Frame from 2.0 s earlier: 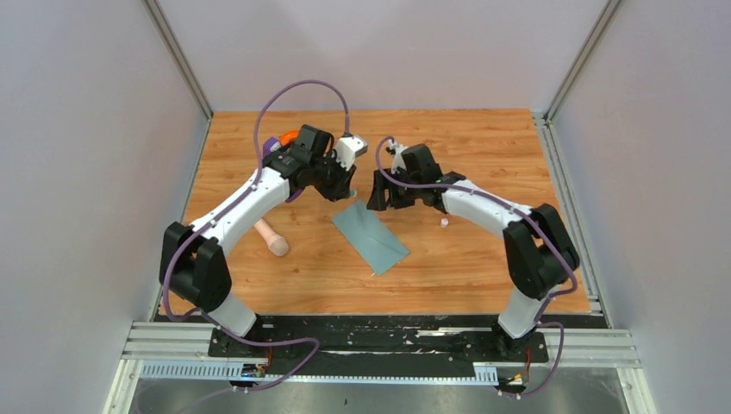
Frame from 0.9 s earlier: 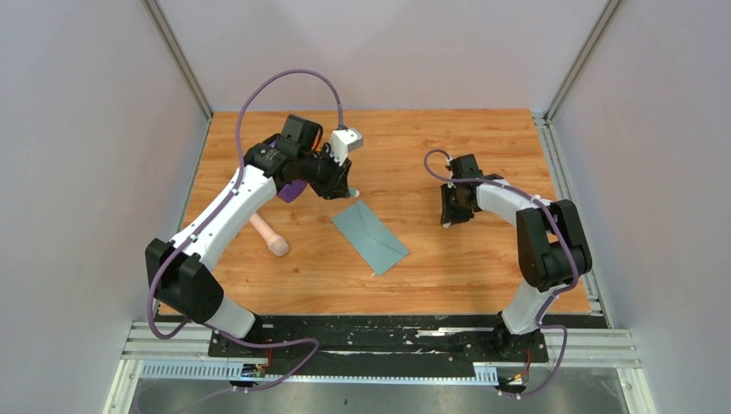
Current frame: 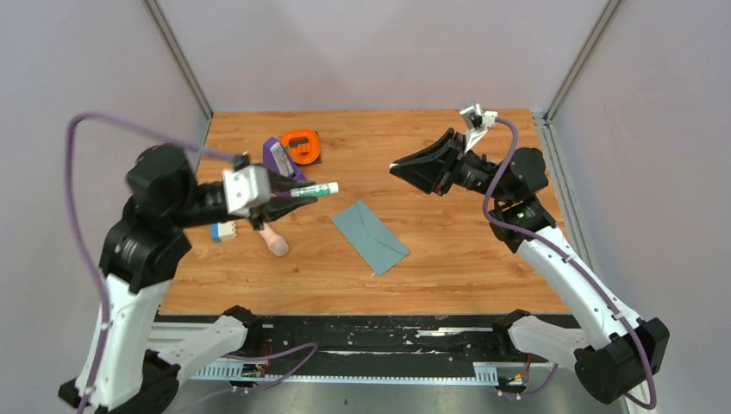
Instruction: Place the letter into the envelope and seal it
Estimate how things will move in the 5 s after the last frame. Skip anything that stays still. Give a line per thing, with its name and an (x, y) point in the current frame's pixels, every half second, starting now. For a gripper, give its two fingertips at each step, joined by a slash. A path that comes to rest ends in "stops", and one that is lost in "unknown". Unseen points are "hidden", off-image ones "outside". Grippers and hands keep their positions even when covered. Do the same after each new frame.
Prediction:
green and white glue stick: (314, 190) (319, 198) (319, 204) (319, 205) (319, 204) (319, 204) (319, 203) (317, 200) (312, 196) (308, 191) (302, 186)
small white cap: (393, 166) (362, 194) (351, 194) (353, 193) (353, 195) (351, 198) (350, 198) (346, 195) (339, 189) (332, 184) (326, 177)
robot's left gripper: (318, 185)/(320, 193) (321, 193)/(323, 201) (322, 200)/(324, 208) (323, 200)/(324, 208) (323, 200)/(324, 208) (323, 200)/(324, 208) (323, 198)/(324, 206) (323, 197)/(324, 205) (322, 194)/(324, 203) (318, 188)/(320, 196) (313, 180)/(315, 189)
robot's right gripper: (392, 166)/(393, 162) (356, 199)/(355, 192) (348, 193)/(347, 186) (348, 195)/(347, 188) (347, 199)/(346, 191) (344, 199)/(343, 192) (349, 202)/(347, 193) (344, 198)/(343, 190) (340, 193)/(339, 185) (325, 189)/(323, 181) (317, 182)/(315, 173)

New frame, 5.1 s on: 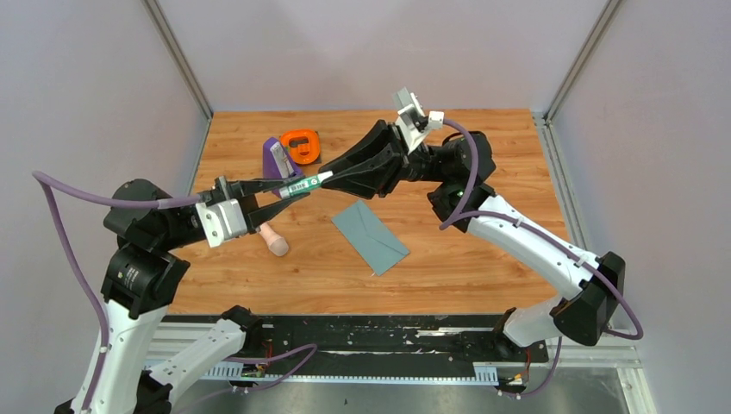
green and white glue stick: (302, 185) (321, 192) (320, 194) (321, 197) (337, 190) (371, 173) (412, 177) (423, 204) (420, 201) (416, 198) (413, 199)
small white cap: (326, 176) (342, 187) (342, 189) hidden hidden hidden (404, 178) (421, 212) (419, 207) (416, 203) (413, 204)
robot's left gripper: (312, 180)/(315, 189) (322, 186)/(324, 194) (321, 189)/(323, 197) (321, 191)/(323, 199) (322, 192)/(323, 201) (309, 167)/(324, 213) (296, 196)/(313, 230) (286, 213)/(305, 243) stops
robot's right gripper: (318, 183)/(315, 173) (309, 217)/(305, 198) (331, 216)/(324, 177) (326, 197)/(324, 189) (326, 199)/(325, 192) (331, 186)/(332, 181) (414, 182)/(421, 181) (422, 209)/(428, 207) (419, 202)/(425, 200) (415, 198)/(421, 196) (409, 210)/(428, 203)

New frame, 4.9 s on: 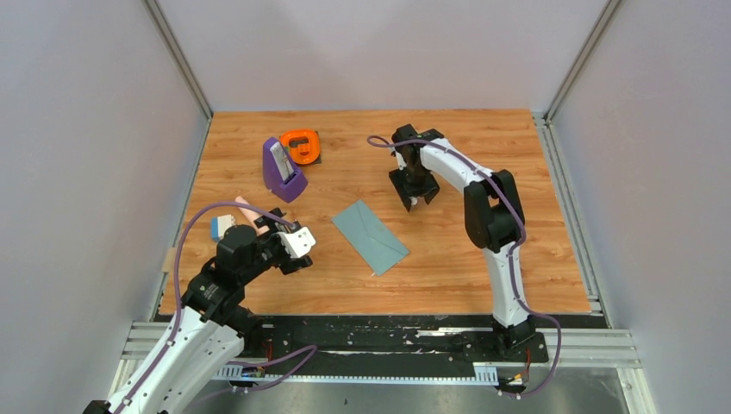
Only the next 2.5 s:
small white cap: (413, 202) (412, 210) (411, 218) stops
robot's left gripper: (286, 215)/(305, 244) (286, 215)/(305, 244) (278, 211)/(301, 237) (251, 218)/(283, 224) (243, 213)/(275, 213) (247, 204)/(278, 206)
robot's right gripper: (410, 209)/(427, 203) (406, 213)/(422, 207) (397, 201)/(425, 193) (483, 198)/(515, 205) (492, 202)/(524, 208) (480, 199)/(511, 203)

